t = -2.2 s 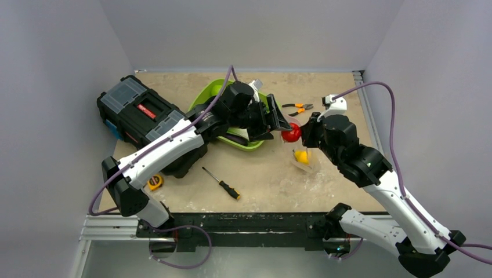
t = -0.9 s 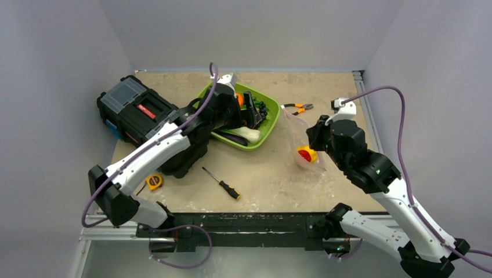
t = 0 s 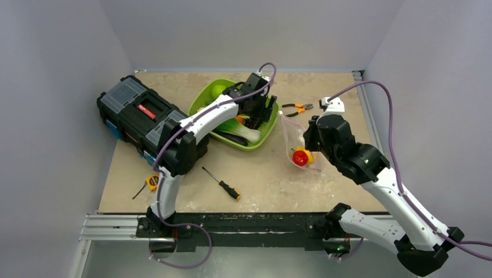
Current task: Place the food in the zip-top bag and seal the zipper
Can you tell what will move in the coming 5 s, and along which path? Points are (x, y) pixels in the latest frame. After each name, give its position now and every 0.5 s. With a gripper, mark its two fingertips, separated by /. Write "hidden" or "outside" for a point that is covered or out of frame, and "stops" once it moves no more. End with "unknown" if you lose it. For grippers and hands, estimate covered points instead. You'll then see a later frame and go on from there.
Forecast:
dark grape bunch: (257, 118) (256, 119) (256, 116) (257, 112) (257, 108) (258, 113) (268, 126) (287, 132) (287, 137) (285, 143) (284, 149)
robot's left gripper: (250, 113)/(267, 119) (247, 117)/(262, 124) (253, 122)/(257, 124) (256, 118)/(257, 118) (253, 104)/(254, 104) (247, 105)/(248, 105) (265, 118)/(266, 117) (287, 123)/(288, 123) (290, 127)/(290, 127) (282, 139)/(283, 139) (279, 143)/(284, 140)
robot's right gripper: (305, 134)/(306, 134) (306, 137)/(307, 137) (306, 137)/(308, 137) (307, 137)/(308, 137) (307, 135)/(308, 135) (298, 128)/(299, 128) stops

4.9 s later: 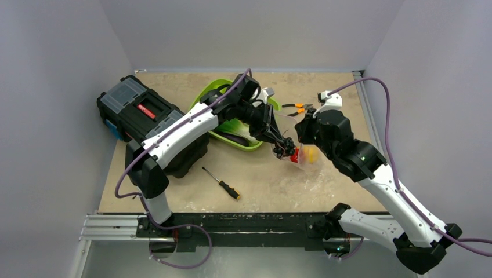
red apple: (295, 154) (297, 147) (298, 141) stops
dark grape bunch: (284, 148) (290, 151) (295, 154) (296, 155) stops
orange fruit: hidden hidden (234, 102) (234, 102) (234, 102) (234, 102) (234, 102) (234, 101) (237, 96) (250, 102) (273, 136)
robot's left gripper: (280, 143)/(283, 141) (274, 134)/(283, 130) (251, 119)/(261, 117) (227, 105)/(243, 105) (230, 94)/(252, 96) (226, 94)/(247, 95) (223, 99)/(242, 98) (223, 101)/(239, 99) (225, 92)/(243, 91) (236, 102)/(253, 98) (260, 134)/(274, 133)
robot's right gripper: (296, 125)/(298, 125) (296, 125)/(297, 125) (297, 125)/(298, 125) (299, 126)/(300, 126) (303, 130)/(305, 130) stops

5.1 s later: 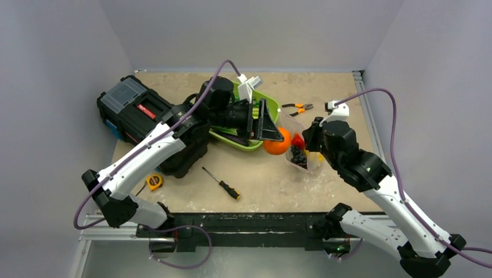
orange fruit: (277, 141) (282, 143) (287, 145) (294, 147) (301, 145) stops
robot's left gripper: (269, 138)/(282, 137) (287, 142)/(301, 139) (281, 147)/(297, 143) (279, 144)/(300, 140) (274, 133)/(293, 132) (240, 106)/(262, 109) (239, 105)/(261, 106) (237, 108)/(257, 116) (234, 107)/(251, 117) (227, 116)/(243, 125) (231, 116)/(241, 122)

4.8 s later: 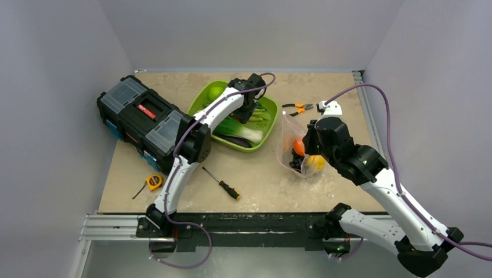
orange-green mango: (234, 120) (234, 115) (237, 108) (260, 120) (280, 120) (287, 131) (292, 148) (296, 156) stops
robot's left gripper: (231, 117)/(240, 122) (234, 105)/(244, 111) (237, 95)/(249, 99) (256, 108)/(264, 106) (277, 107)/(285, 104) (284, 120)/(292, 117) (279, 130)/(291, 127) (271, 123)/(285, 123) (235, 93)/(258, 97) (220, 92)/(243, 91) (218, 89)/(240, 90)
robot's right gripper: (304, 139)/(305, 139) (303, 138)/(305, 138) (303, 134)/(304, 134) (300, 130)/(301, 130) (300, 130)/(301, 130) (301, 127)/(302, 127) (301, 127)/(302, 127) (302, 127)/(303, 127) (304, 127)/(305, 127) (308, 130)/(309, 130) (306, 134)/(307, 134)

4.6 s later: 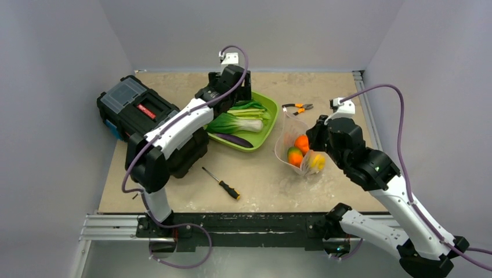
green apple: hidden hidden hidden (216, 93) (216, 93) (217, 89) (227, 96) (251, 115) (278, 136) (287, 144) (293, 145)
robot's left gripper: (221, 91)/(244, 91) (217, 88)/(238, 90) (209, 90)/(228, 93) (206, 95)/(224, 97) (210, 96)/(224, 96) (209, 90)/(224, 90) (218, 94)/(233, 91) (253, 122)/(266, 120) (274, 142)/(288, 141) (277, 143)/(292, 142) (276, 142)/(294, 140)
robot's right gripper: (308, 131)/(309, 131) (304, 133)/(305, 133) (300, 134)/(301, 134) (298, 134)/(299, 134) (299, 134)/(300, 134) (300, 134)/(302, 134) (302, 135)/(303, 135) (300, 133)/(301, 133) (303, 130)/(304, 130) stops

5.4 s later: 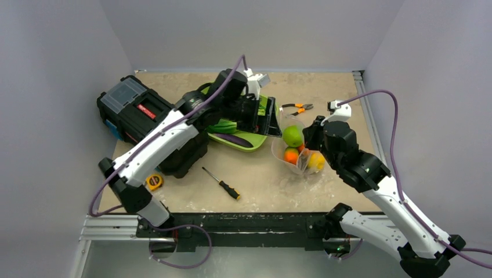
bok choy with white stem: (234, 123) (234, 123) (234, 123) (234, 123) (234, 123) (234, 121) (234, 116) (235, 104) (247, 96) (268, 104) (280, 115)
robot's left gripper: (261, 130)/(280, 134) (223, 118)/(246, 121) (232, 129)/(253, 126) (246, 133)/(260, 119) (238, 132)/(246, 116) (237, 130)/(242, 120) (238, 121)/(240, 118) (237, 106)/(240, 102) (243, 97)/(247, 95) (270, 115)/(275, 116) (280, 122)/(285, 125)

